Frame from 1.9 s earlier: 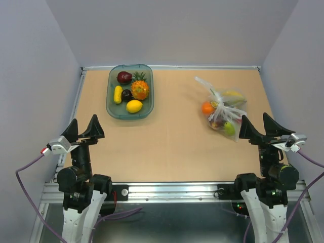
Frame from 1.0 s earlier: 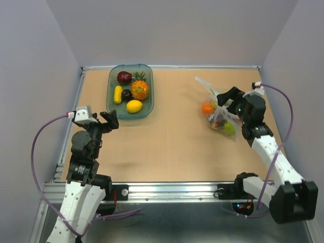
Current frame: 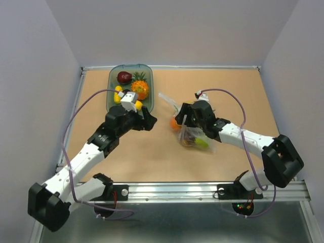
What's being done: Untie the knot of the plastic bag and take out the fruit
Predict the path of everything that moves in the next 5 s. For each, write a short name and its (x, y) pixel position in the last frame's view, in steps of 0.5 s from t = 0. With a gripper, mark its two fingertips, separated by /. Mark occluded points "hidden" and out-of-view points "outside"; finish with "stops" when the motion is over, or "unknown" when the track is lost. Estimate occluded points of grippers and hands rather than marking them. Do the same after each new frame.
clear plastic bag: (192, 125) (195, 127) (195, 127) (194, 124) (193, 122) (192, 116) (192, 120) (190, 121) (188, 113) (187, 113) (187, 115)
brown longan bunch with leaves: hidden hidden hidden hidden (193, 122) (190, 118) (191, 121) (191, 124) (186, 122) stops
bright red apple: hidden (211, 127) (211, 128) (206, 130) (201, 131) (194, 131) (197, 132) (198, 132) (190, 133) (188, 133) (187, 134)
green pear: (201, 143) (202, 142) (202, 142) (192, 140) (182, 138) (176, 134) (179, 138) (178, 139) (170, 134) (167, 132) (166, 131)
orange: (176, 124) hidden hidden hidden (177, 111) (177, 108) (175, 109) (174, 110) (174, 107) (174, 106) hidden
dark purple fruit: (187, 140) (188, 140) (188, 140) (180, 135) (171, 130) (170, 120) (171, 125) hidden hidden hidden hidden
yellow banana: hidden (195, 107) hidden hidden (209, 119) (202, 114) (204, 115) (203, 116) (200, 118) stops
robot's left gripper: (141, 116)/(155, 118) (169, 121)/(183, 123) (180, 126)/(189, 128) (185, 130)/(185, 130) (167, 125)/(167, 125) (167, 108)/(167, 108) (169, 114)/(169, 114) (167, 122)/(167, 122) (157, 113)/(157, 113) (164, 84)/(180, 86) (180, 83)/(197, 85)
robot's right gripper: (176, 117)/(187, 119) (191, 97)/(206, 99) (185, 109)/(198, 108) (192, 109)/(192, 109) (234, 96)/(234, 96) (218, 97)/(230, 100) (202, 95)/(215, 94) (208, 97)/(208, 97) (222, 92)/(222, 92) (220, 101)/(220, 101) (217, 102)/(217, 102)

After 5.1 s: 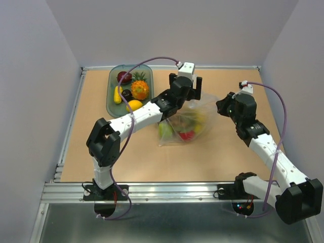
clear plastic bag: (187, 115) (187, 115) (187, 112) (201, 106) (203, 109) (201, 114) (198, 119) (199, 118) (199, 118) (199, 119) (197, 120)
brown longan bunch with leaves: (184, 122) (184, 122) (184, 120) (199, 112) (203, 112) (203, 116) (203, 120) (202, 117) stops
bright red apple: (187, 134) (187, 134) (188, 132) (199, 127) (202, 126) (202, 127) (202, 129) hidden hidden hidden hidden
green pear: (166, 131) (166, 131) (167, 130) (181, 120) (186, 118) (186, 120) (185, 122) (184, 119) (185, 118) (185, 123) hidden
orange: hidden hidden (174, 108) (195, 97) (201, 97) (201, 99) (201, 101) (201, 101) (200, 101) (201, 103) hidden
yellow banana: (199, 120) (199, 120) (199, 118) (215, 116) (219, 116) stops
robot's left gripper: (182, 85)/(199, 88) (186, 88)/(186, 88) (184, 79)/(184, 79) (180, 82)/(180, 82) (171, 118)/(171, 118) (168, 128)/(168, 128) (161, 131)/(161, 131) (154, 119)/(168, 118) (159, 96)/(178, 101) (184, 100)/(199, 110) (173, 104)/(185, 112)
robot's right gripper: (217, 101)/(217, 101) (218, 103)/(218, 103) (224, 97)/(224, 97) (233, 87)/(245, 92) (215, 88)/(229, 89) (217, 104)/(228, 106) (228, 127)/(229, 127) (226, 128)/(226, 128) (224, 124)/(224, 124) (221, 124)/(221, 124) (221, 124)/(221, 124)

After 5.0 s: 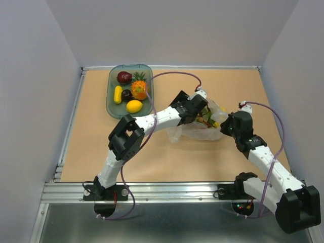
clear plastic bag: (197, 120) (193, 114) (195, 114) (197, 113) (197, 114) (196, 117) (195, 119) (195, 121) (195, 119) (195, 116) (195, 116)
brown longan bunch with leaves: (203, 117) (197, 112) (198, 113) (200, 113) (199, 113) (198, 114) (196, 115) (196, 116) (198, 116) stops
green pear: hidden (179, 117) hidden hidden hidden hidden (178, 117) (177, 117) (177, 113) (180, 110) (180, 111)
yellow banana: (218, 117) (214, 112) (213, 113) (213, 114) (212, 114) (211, 114) (210, 114) (210, 114) (212, 116) stops
robot's left gripper: (173, 104)/(185, 112) (150, 97)/(163, 98) (153, 101)/(168, 102) (167, 94)/(184, 101) (187, 115)/(198, 128) (184, 147)/(186, 149) (183, 145)/(186, 147) (186, 138)/(190, 141) (174, 125)/(179, 126) (182, 122)/(193, 128) (197, 114)/(206, 125)
robot's right gripper: (221, 124)/(221, 124) (229, 119)/(229, 119) (217, 115)/(230, 120) (213, 101)/(229, 102) (210, 99)/(226, 101) (222, 105)/(222, 105) (218, 100)/(233, 106) (213, 116)/(226, 121) (225, 132)/(225, 132) (224, 132)/(224, 132) (222, 131)/(222, 131)

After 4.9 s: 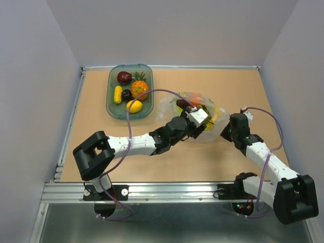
brown longan bunch with leaves: (199, 114) (195, 112) (195, 113) (195, 112) (198, 100) (167, 75) hidden hidden (122, 108) stops
yellow lemon: (134, 106) (134, 106) (134, 106) (134, 106) (134, 106) hidden (134, 106) (138, 107) (142, 107) stops
robot's left gripper: (194, 114)/(203, 125) (203, 119)/(209, 131) (206, 115)/(211, 124) (205, 116)/(205, 116) (202, 97)/(202, 97) (166, 68)/(166, 68) (114, 73)/(114, 73) (115, 93)/(118, 93) (121, 92)/(137, 90) (159, 93)/(176, 98) (183, 113)/(197, 120)

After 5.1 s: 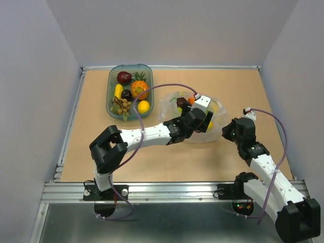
bright red apple: hidden hidden hidden hidden (192, 94) (171, 94) (150, 101) (133, 108) stops
robot's left gripper: (191, 114)/(205, 120) (194, 120)/(207, 127) (192, 118)/(205, 123) (191, 119)/(203, 123) (190, 98)/(204, 103) (131, 69)/(146, 66) (126, 97)/(139, 94) (124, 99)/(140, 95) (145, 97)/(163, 97) (184, 102)/(199, 106) (183, 102)/(197, 107)

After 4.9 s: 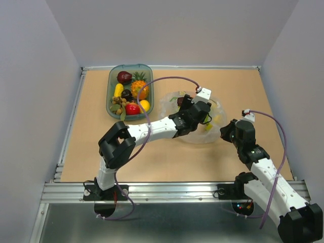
green pear: hidden hidden hidden (183, 114) hidden hidden (163, 76) hidden (126, 82) stops
robot's left gripper: (187, 105)/(200, 110) (177, 101)/(190, 104) (173, 109)/(186, 113) (175, 109)/(189, 111) (175, 111)/(188, 113) (186, 104)/(199, 109) (160, 71)/(175, 72) (114, 73)/(127, 69) (113, 79)/(128, 76) (132, 77)/(149, 73) (176, 103)/(194, 106)

